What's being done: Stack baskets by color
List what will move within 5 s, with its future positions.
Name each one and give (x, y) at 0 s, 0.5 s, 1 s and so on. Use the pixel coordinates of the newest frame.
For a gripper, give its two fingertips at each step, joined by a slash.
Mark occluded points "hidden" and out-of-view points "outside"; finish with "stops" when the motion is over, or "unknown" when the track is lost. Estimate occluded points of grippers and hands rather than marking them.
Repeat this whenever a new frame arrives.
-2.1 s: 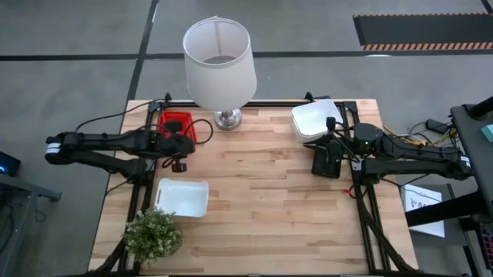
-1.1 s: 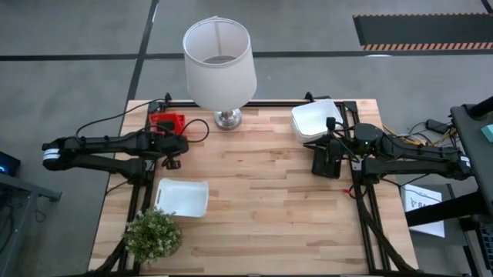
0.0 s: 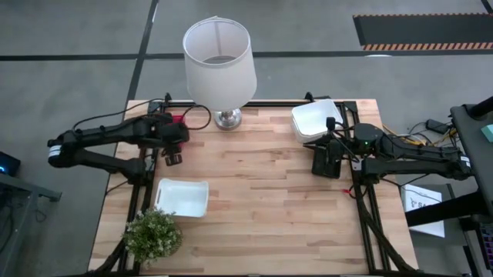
robot's left gripper: (178, 135)/(180, 143) (175, 135)/(176, 143) (174, 135)/(175, 143) (174, 139)/(174, 139) (174, 138)/(174, 138) (175, 140)/(175, 141) (177, 138)/(177, 142) (185, 143)/(187, 146) (194, 172)/(197, 174) (207, 199)/(210, 200) (204, 196)/(213, 200)

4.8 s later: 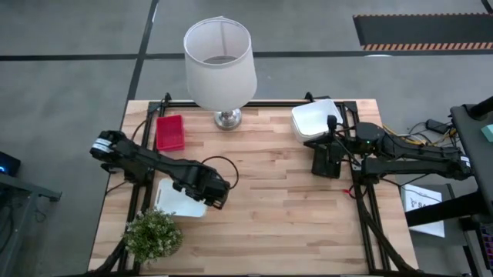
white plastic basket: (182, 198) (182, 198) (185, 195) (233, 185) (236, 179) (241, 171) (242, 169) (242, 169) (243, 168) (244, 167) (248, 162)
robot's left gripper: (202, 198)/(209, 201) (206, 196)/(213, 199) (211, 200)/(211, 200) (229, 211)/(229, 211) (232, 200)/(231, 201) (232, 183)/(230, 189) (236, 166)/(236, 172) (235, 163)/(236, 169) (228, 152)/(229, 158) stops
robot's right gripper: (304, 144)/(304, 144) (304, 144)/(304, 144) (304, 144)/(304, 144) (304, 144)/(304, 144) (304, 144)/(304, 144) (300, 145)/(300, 145) (278, 156)/(277, 156) (262, 168)/(259, 162) (256, 182)/(252, 176) (253, 181)/(251, 179) (257, 178)/(257, 178)

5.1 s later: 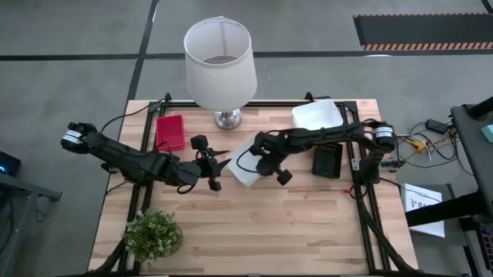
white plastic basket: (250, 160) (275, 127) (294, 109) (311, 101) (322, 103) (321, 110) stops
robot's right gripper: (259, 174)/(259, 174) (277, 152)/(277, 152) (297, 122)/(297, 122) (309, 120)/(309, 120) (318, 121)/(318, 121) (316, 128)/(316, 128) (316, 127)/(316, 127) (317, 124)/(317, 124) (319, 124)/(319, 123) (320, 124)/(321, 119) (305, 104)/(305, 103)

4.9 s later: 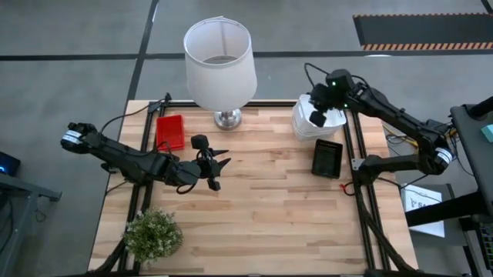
robot's right gripper: (310, 103)/(310, 102) (299, 110)/(299, 110) (302, 107)/(302, 107) (303, 106)/(303, 106) (307, 106)/(309, 103) (318, 126)/(320, 120) (317, 132)/(318, 127) (315, 131)/(316, 126) (313, 128)/(313, 127) (316, 122)/(316, 122) (318, 125)/(318, 125)

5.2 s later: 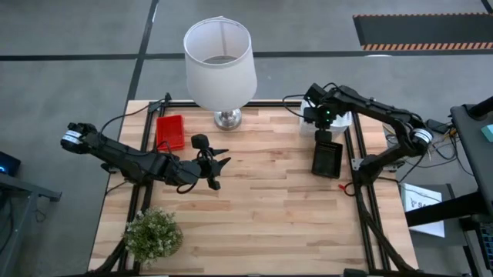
robot's left gripper: (228, 150)/(230, 156) (228, 150)/(230, 156) (231, 159)/(231, 165) (221, 164)/(221, 164) (206, 161)/(206, 161) (200, 160)/(200, 160) (197, 159)/(197, 159) (197, 158)/(197, 159) (199, 160)/(199, 160) (200, 161)/(200, 161) (202, 163)/(202, 163)
robot's right gripper: (317, 126)/(317, 126) (313, 131)/(313, 130) (314, 127)/(315, 123) (297, 145)/(297, 144) (301, 154)/(301, 154) (310, 156)/(310, 156) (312, 158)/(312, 158) (312, 158)/(312, 158) (315, 152)/(315, 152) (315, 163)/(315, 163) (314, 162)/(314, 162)

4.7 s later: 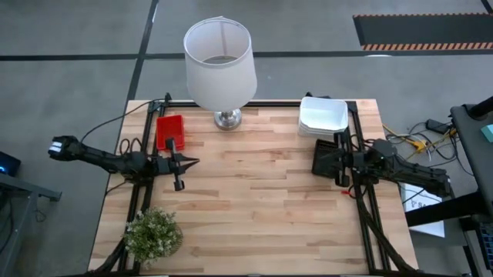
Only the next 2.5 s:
robot's left gripper: (201, 162)/(201, 162) (203, 163)/(203, 164) (205, 166)/(205, 166) (208, 170)/(208, 170) (208, 174)/(208, 174) (207, 176)/(207, 176)

